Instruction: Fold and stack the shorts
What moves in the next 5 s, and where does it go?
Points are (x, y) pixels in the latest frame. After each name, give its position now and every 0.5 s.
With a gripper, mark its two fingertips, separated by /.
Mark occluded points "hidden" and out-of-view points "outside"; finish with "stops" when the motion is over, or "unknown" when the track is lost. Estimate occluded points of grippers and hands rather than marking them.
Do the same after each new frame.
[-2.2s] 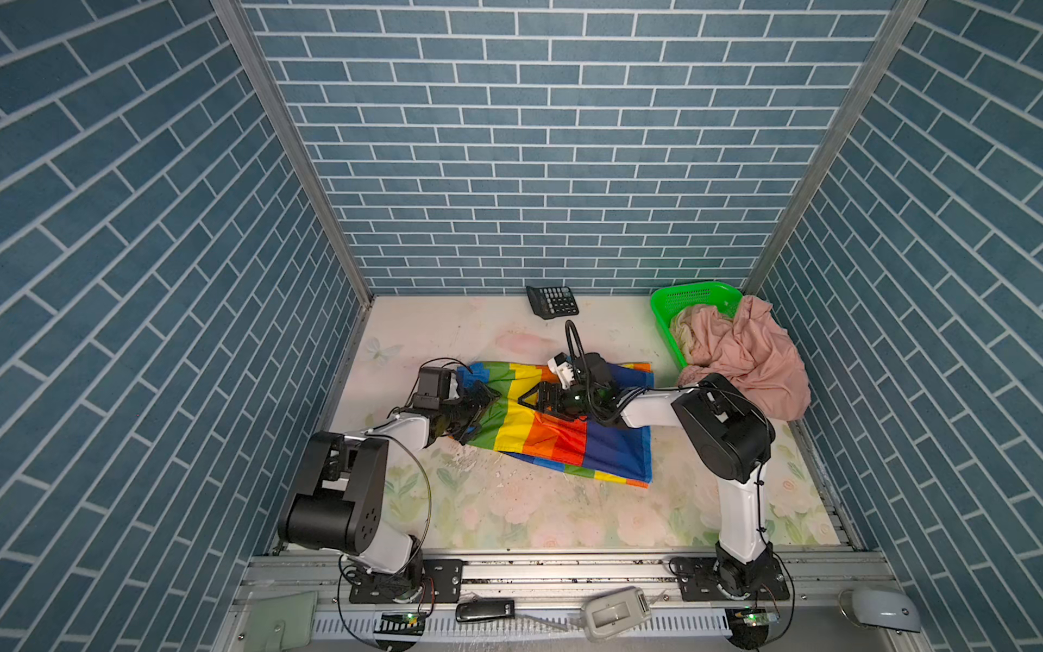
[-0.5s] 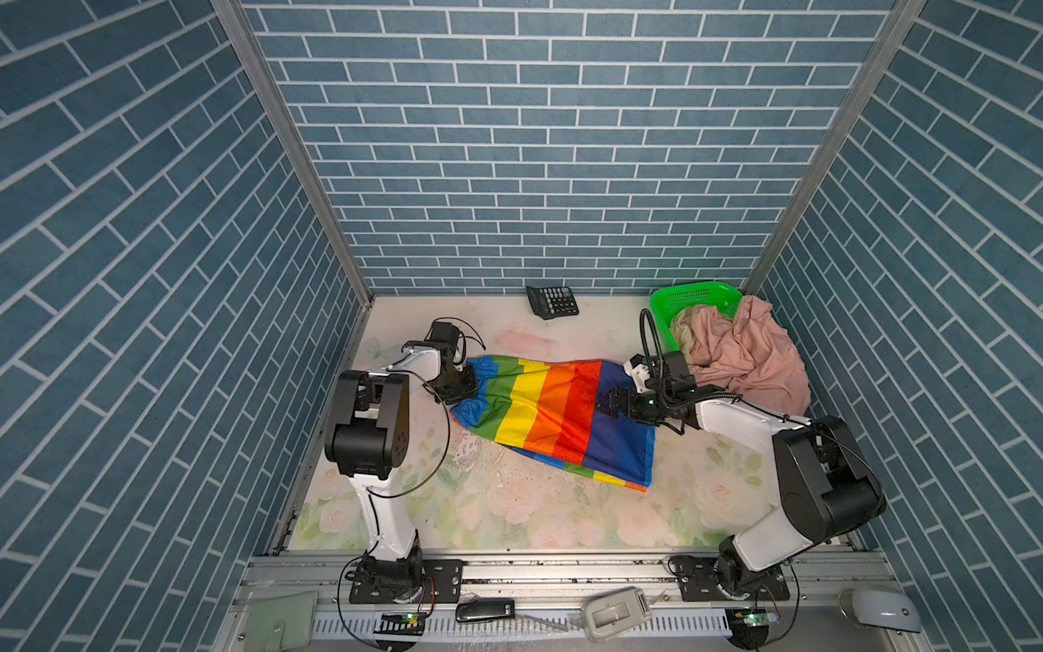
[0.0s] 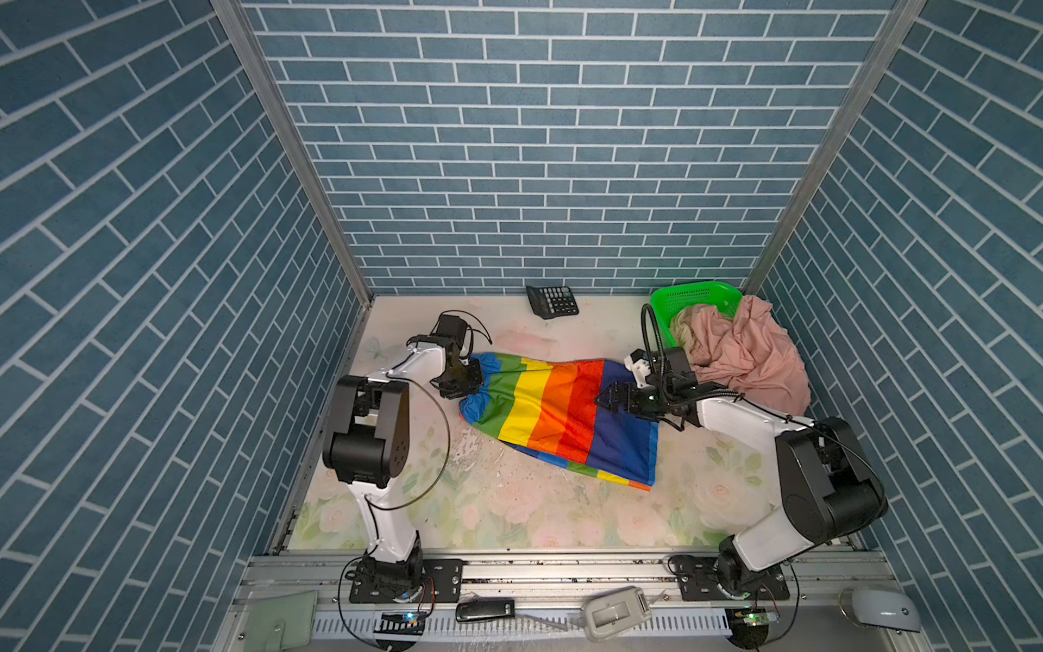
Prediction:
rainbow striped shorts: (564, 414) (559, 407) (550, 404) (541, 400) (541, 395) (534, 397) (532, 402) (531, 406) (554, 414) stops
robot's left gripper: (475, 392)/(478, 390) (471, 375)/(475, 374) (463, 382)/(467, 381) (455, 383)/(458, 381) (458, 381)/(461, 380) (446, 384)/(450, 382) (426, 371)/(431, 371) (477, 366)/(481, 367) (530, 377)/(534, 378) (552, 388)/(556, 389) (566, 390)/(570, 390)
robot's right gripper: (596, 401)/(623, 407) (527, 395)/(550, 400) (516, 356)/(538, 365) (524, 356)/(549, 361) (503, 439)/(529, 440) (557, 386)/(585, 393) (582, 401)/(613, 407) (572, 399)/(602, 405) (569, 401)/(598, 406) stops

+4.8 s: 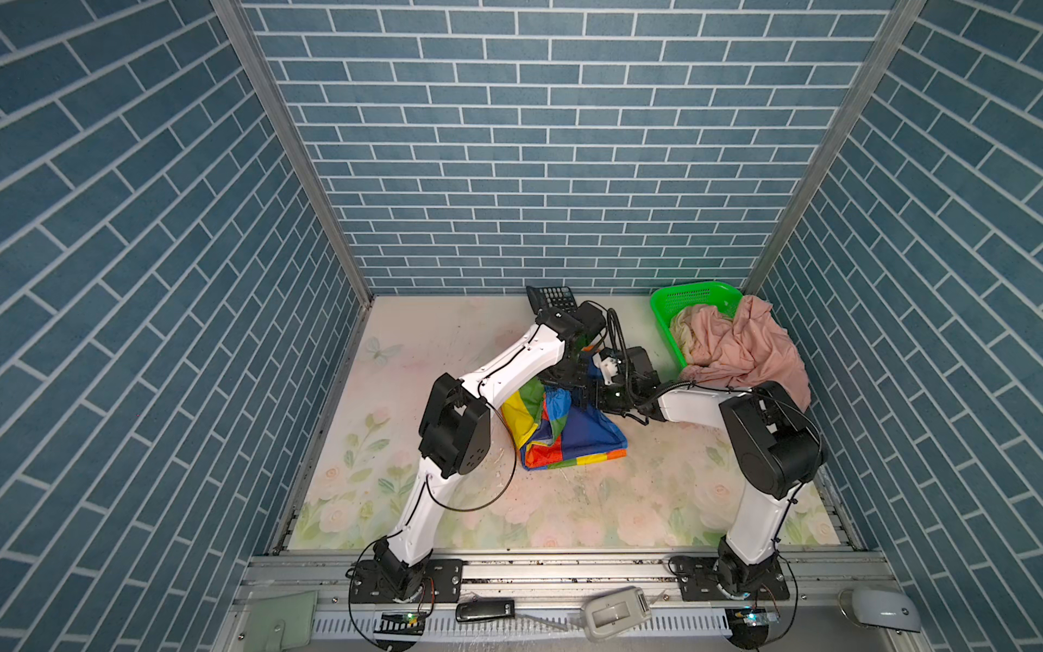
robot's left gripper: (562, 387)/(566, 387) (566, 387)/(576, 388) (536, 330)/(574, 324) (514, 393)/(547, 380) (520, 397)/(550, 382) (525, 378)/(553, 360) (524, 378)/(553, 361) (529, 375)/(557, 358) (522, 378)/(549, 361) (520, 372)/(548, 356) (534, 403)/(557, 381)
robot's right gripper: (565, 398)/(591, 404) (569, 400)/(595, 405) (589, 396)/(619, 402) (562, 421)/(595, 421) (581, 415)/(582, 415) (578, 415)/(602, 414) (576, 429)/(585, 429) (585, 416)/(588, 416) (605, 431)/(607, 431) (608, 422)/(630, 420) (569, 387)/(596, 394)

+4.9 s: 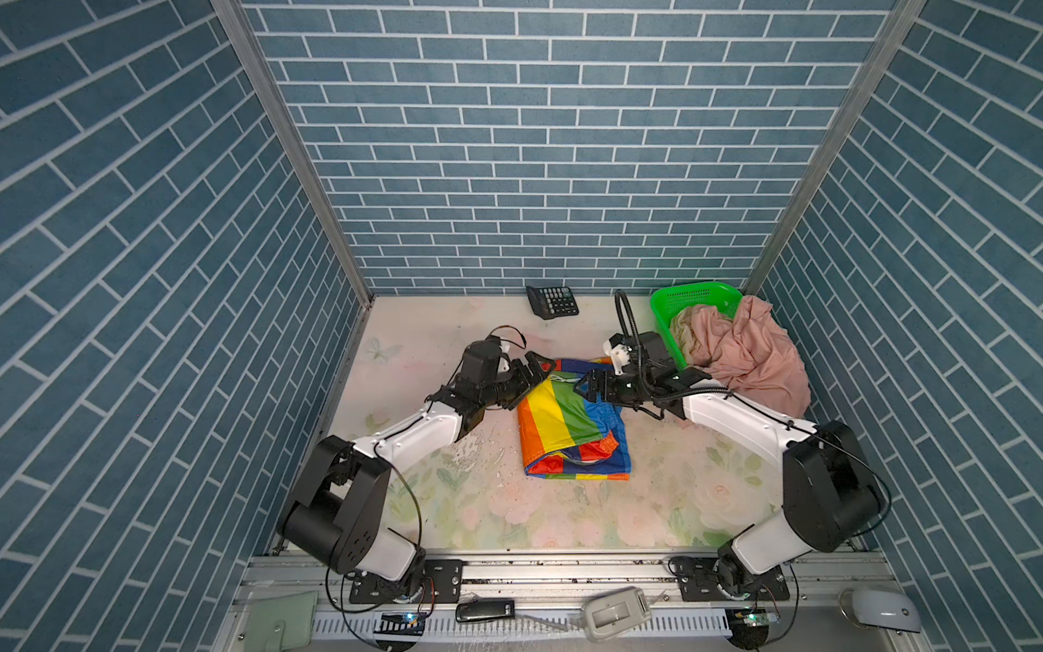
rainbow striped shorts: (574, 421) (574, 421) (574, 419) (574, 419) (561, 411) (528, 393) (476, 373) (423, 353) (400, 346) stops
robot's left gripper: (532, 386)/(555, 364) (527, 447)/(551, 423) (519, 412)/(553, 399) (500, 417)/(536, 411) (529, 422)/(541, 419) (489, 383)/(491, 383) (387, 343)/(388, 343) (367, 340)/(369, 341) (341, 330)/(379, 338) (484, 270)/(522, 292) (582, 322)/(615, 349)
robot's right gripper: (575, 388)/(603, 393) (565, 392)/(590, 402) (579, 382)/(606, 391) (609, 387)/(639, 396) (619, 399)/(649, 409) (609, 399)/(638, 408) (554, 381)/(581, 384) (541, 372)/(567, 377) (570, 359)/(596, 367) (705, 332)/(741, 352) (708, 366)/(733, 381)

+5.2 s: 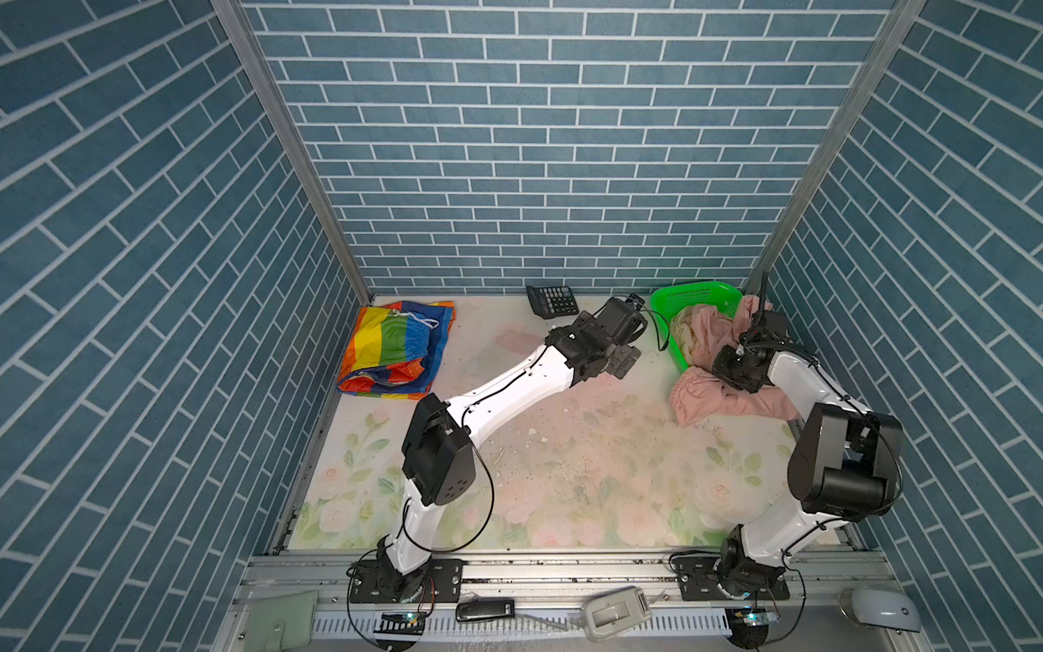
pink shorts: (740, 368) (689, 394) (639, 419) (588, 445) (588, 445) (577, 416) (569, 396) stops
robot's left gripper: (590, 326)/(625, 352) (585, 316)/(622, 341) (477, 325)/(523, 327) (475, 380)/(517, 379) (492, 398)/(531, 395) (489, 407)/(527, 402) (513, 400)/(547, 387) (547, 396)/(579, 376) (553, 406)/(589, 396) (550, 410)/(579, 402) (555, 402)/(568, 398)
robot's right gripper: (713, 371)/(721, 376) (723, 301)/(724, 301) (594, 283)/(595, 283) (589, 397)/(621, 401) (598, 418)/(629, 421) (543, 359)/(563, 362) (578, 368)/(610, 372) (616, 404)/(649, 413) (620, 399)/(651, 408) (622, 404)/(653, 414) (622, 410)/(652, 420)

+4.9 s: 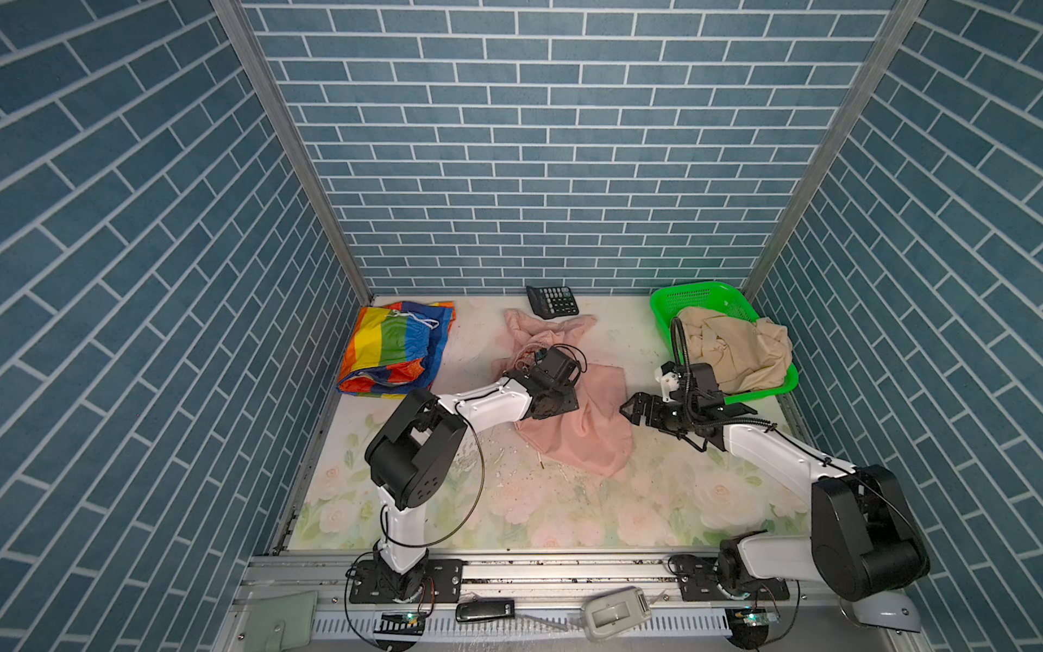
pink shorts: (569, 396) (569, 396) (552, 371) (544, 358) (548, 363) (546, 362) (543, 360) (552, 329) (548, 304) (572, 267) (592, 317)
robot's left gripper: (553, 404)/(573, 399) (553, 373)/(555, 372) (508, 343)/(510, 342) (459, 368)/(461, 367) (463, 362)/(464, 361) (464, 362)/(465, 360) (463, 363)/(465, 361) (466, 323)/(467, 321) (464, 294)/(465, 292) (452, 229)/(453, 227) (439, 216)/(440, 214)
robot's right gripper: (621, 409)/(652, 419) (619, 425)/(649, 434) (614, 423)/(615, 423) (636, 357)/(637, 357) (631, 383)/(657, 392) (619, 412)/(644, 425) (627, 381)/(628, 381) (680, 286)/(681, 287) (683, 280)/(684, 280) (770, 195)/(770, 196) (815, 156)/(815, 157)

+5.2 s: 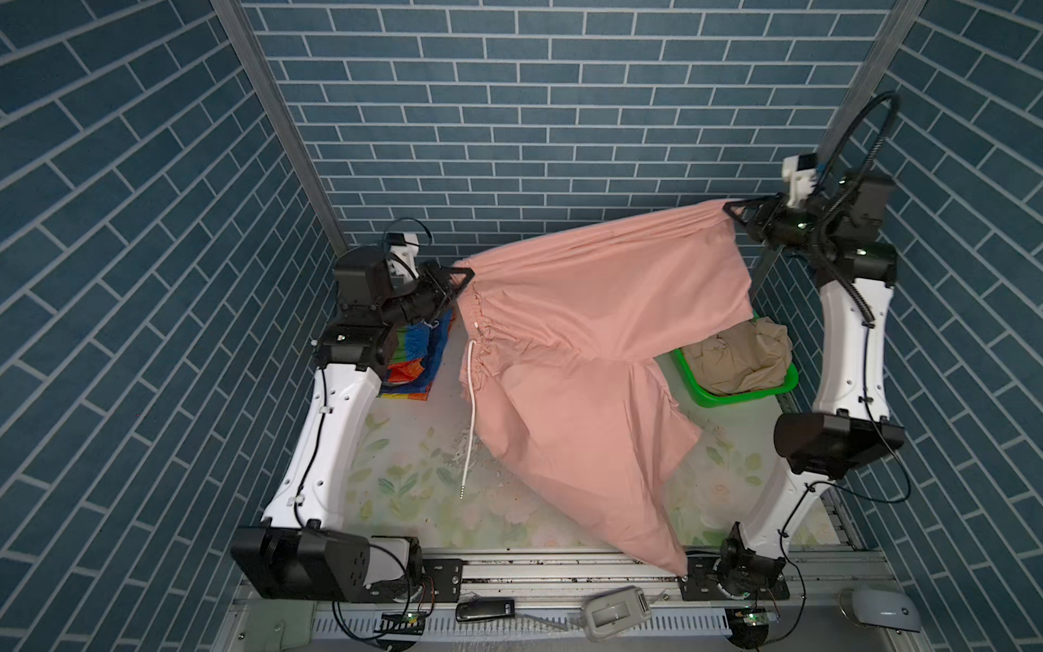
pink shorts: (593, 362) (565, 380) (569, 375) (570, 398) (569, 405) (569, 406) (569, 404) (566, 417) (566, 417) (566, 419) (559, 399)
robot's left gripper: (467, 273)/(468, 271) (480, 329)/(481, 327) (470, 316)/(472, 312) (456, 366)/(458, 359) (455, 385)/(461, 365) (466, 371)/(466, 370) (457, 354)/(457, 353) (452, 393)/(452, 392) (451, 398)/(451, 397) (452, 403)/(452, 402) (451, 406)/(452, 405)
robot's right gripper: (728, 206)/(729, 207) (662, 270)/(663, 271) (668, 290)/(669, 291) (650, 441)/(651, 441) (638, 438)/(645, 442) (638, 435)/(643, 438) (646, 416)/(647, 416) (639, 482)/(641, 483) (626, 452)/(649, 462) (640, 418)/(666, 432) (632, 363)/(633, 363)

